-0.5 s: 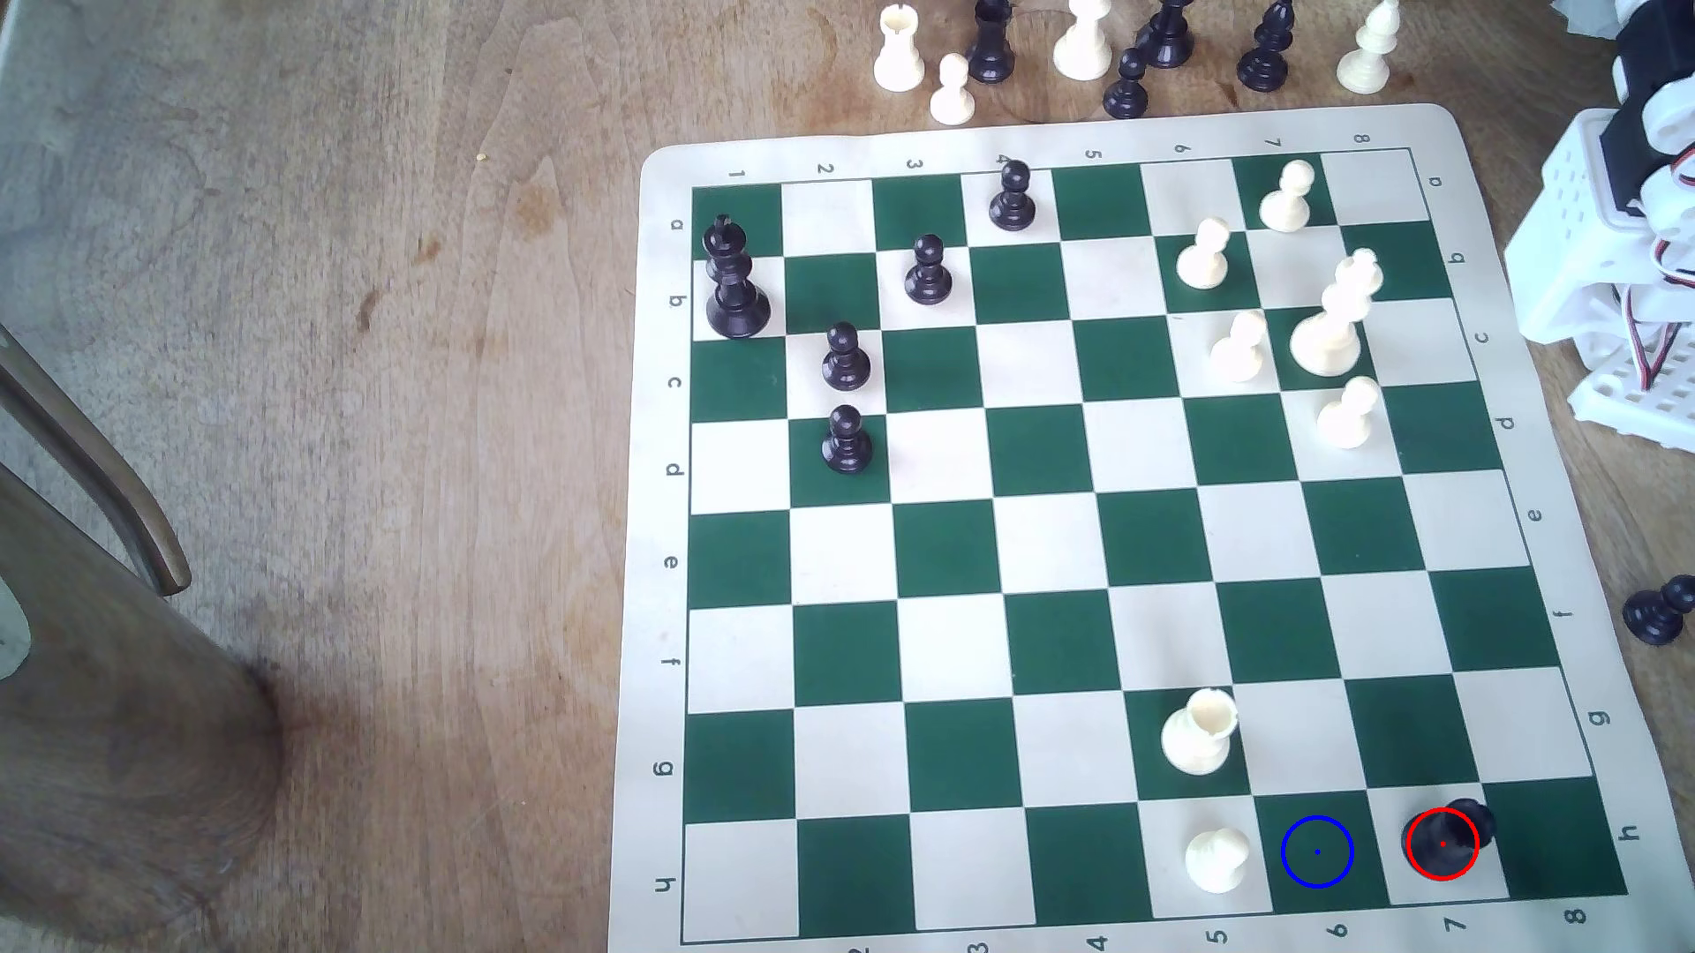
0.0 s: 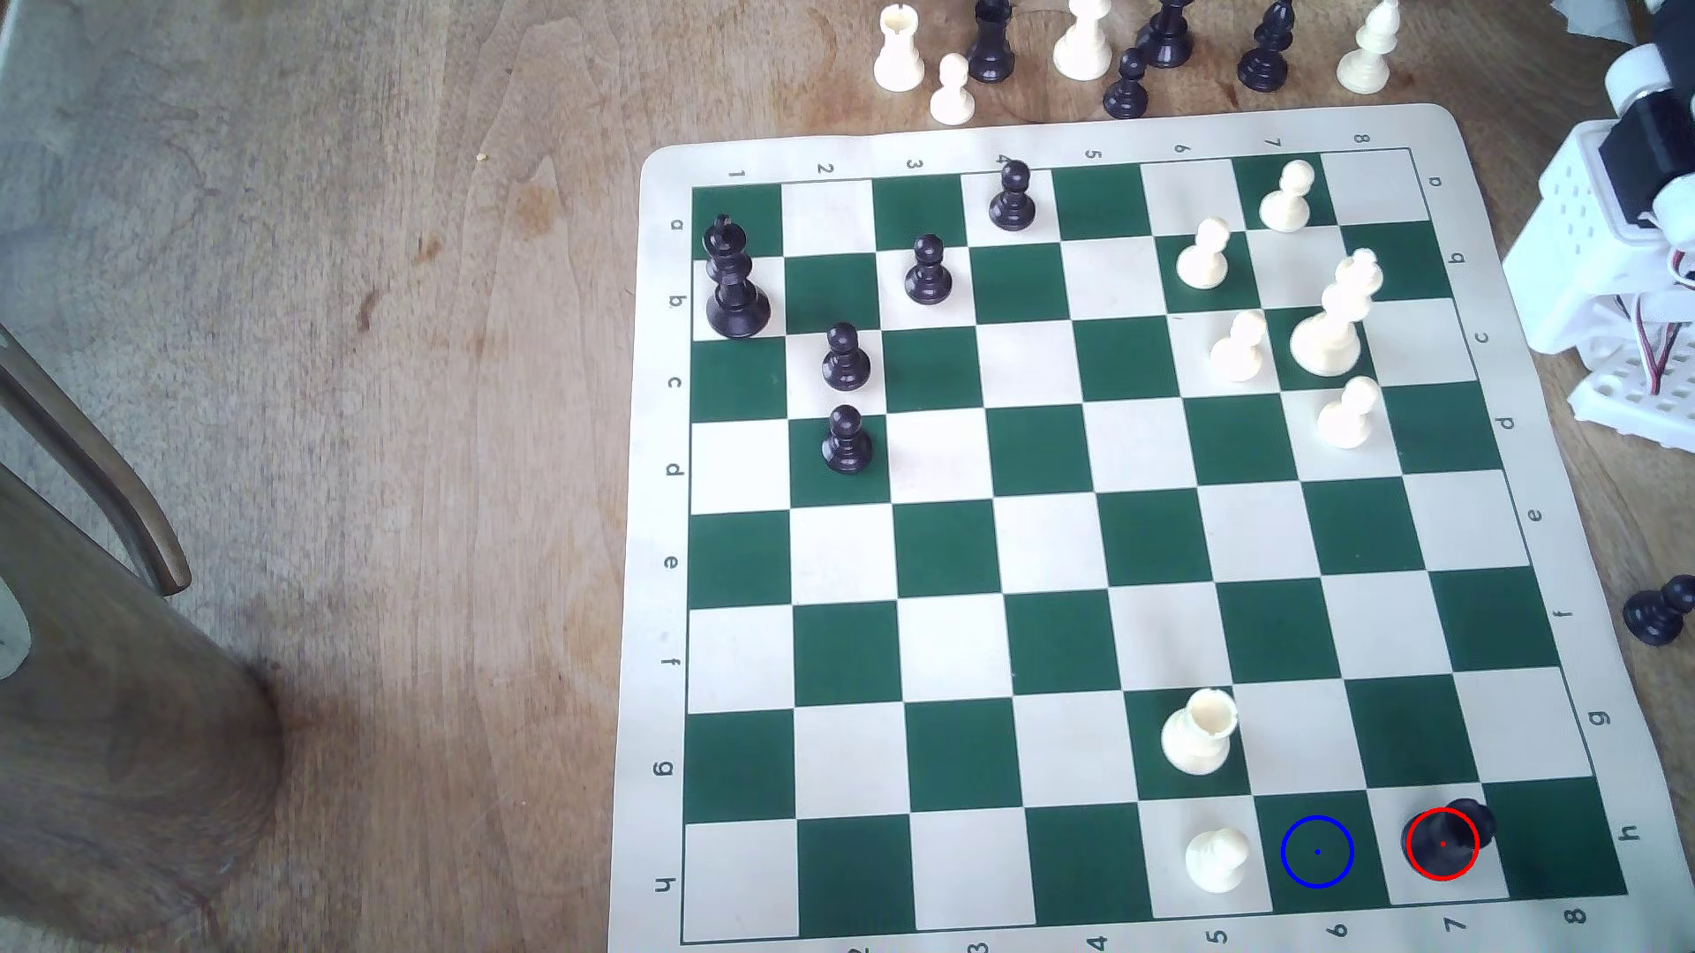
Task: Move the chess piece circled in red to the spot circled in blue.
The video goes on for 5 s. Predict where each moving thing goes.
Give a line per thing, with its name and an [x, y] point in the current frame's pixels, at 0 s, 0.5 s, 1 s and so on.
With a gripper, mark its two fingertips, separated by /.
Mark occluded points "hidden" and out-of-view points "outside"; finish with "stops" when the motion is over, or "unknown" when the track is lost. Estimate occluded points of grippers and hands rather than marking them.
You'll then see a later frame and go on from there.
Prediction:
gripper: outside outside [1378, 112]/[1378, 111] [1355, 543]/[1353, 541] [1414, 685]/[1402, 658] [1465, 756]/[1424, 685] [1422, 780]/[1382, 701] [1457, 809]/[1412, 731] [1442, 827]/[1402, 760] [1448, 836]/[1421, 793] [1451, 844]/[1438, 824]

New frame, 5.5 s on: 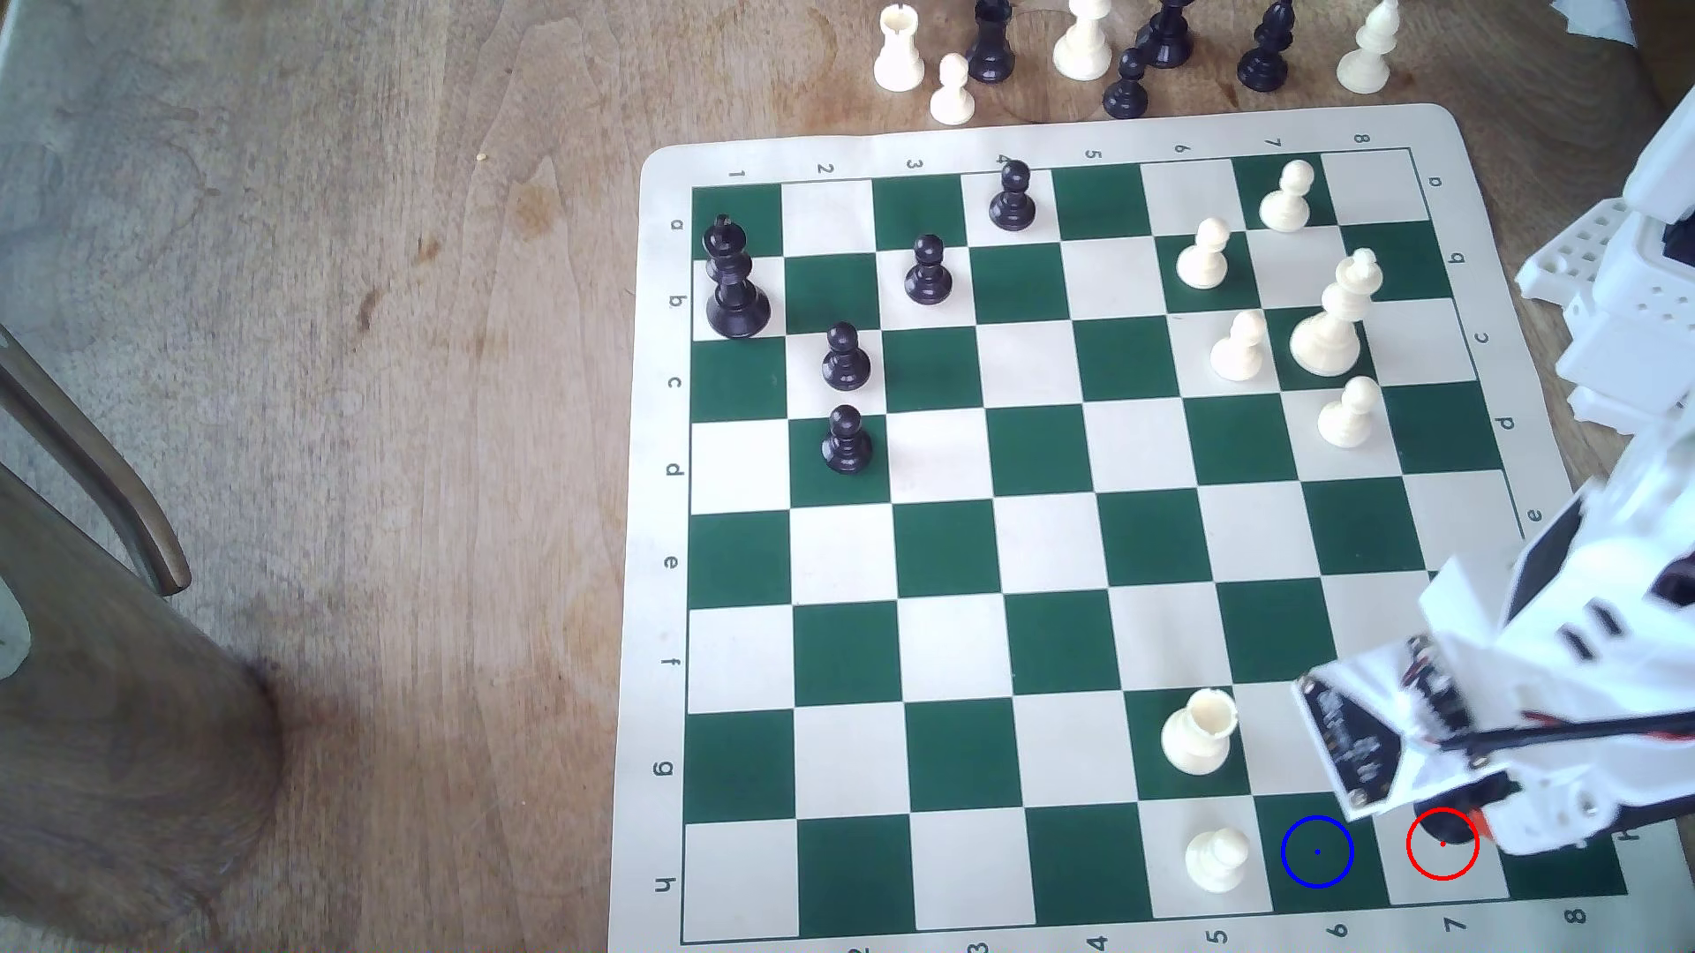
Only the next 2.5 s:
black rook: [1462, 799] [1398, 826] [1329, 850] [1327, 850] hidden hidden
gripper: [1460, 803]/[1449, 785] [1400, 822]/[1387, 801] [1327, 841]/[1317, 822] [1340, 852]/[1330, 833] [1341, 842]/[1331, 824] [1342, 836]/[1319, 796]

